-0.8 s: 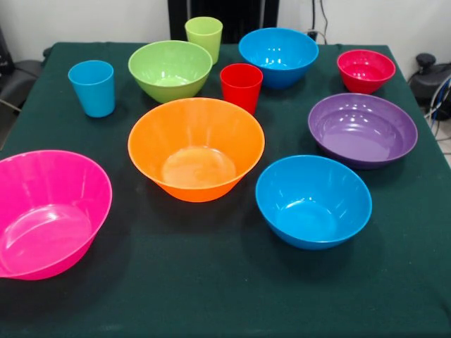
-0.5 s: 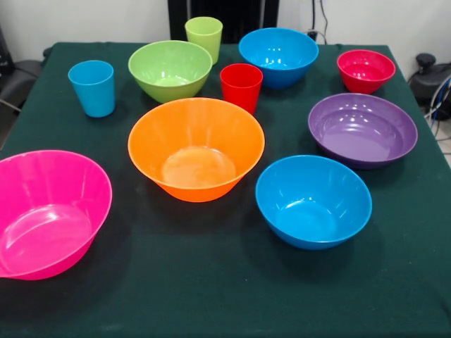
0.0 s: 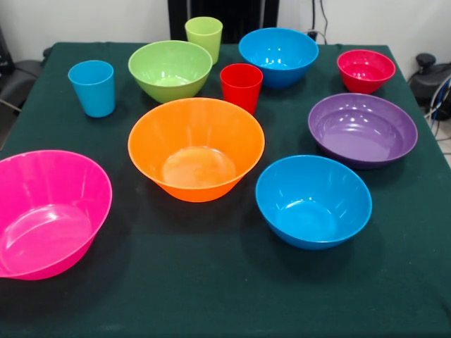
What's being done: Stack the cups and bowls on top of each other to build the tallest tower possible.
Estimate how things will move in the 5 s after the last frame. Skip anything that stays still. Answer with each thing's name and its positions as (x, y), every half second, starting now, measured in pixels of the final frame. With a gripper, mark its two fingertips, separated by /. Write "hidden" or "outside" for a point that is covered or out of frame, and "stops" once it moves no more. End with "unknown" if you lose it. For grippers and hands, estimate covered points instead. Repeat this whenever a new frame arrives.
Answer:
gripper: outside outside outside outside outside outside outside outside (346, 5)/(323, 8) (333, 17)/(312, 20) (318, 26)/(297, 29)

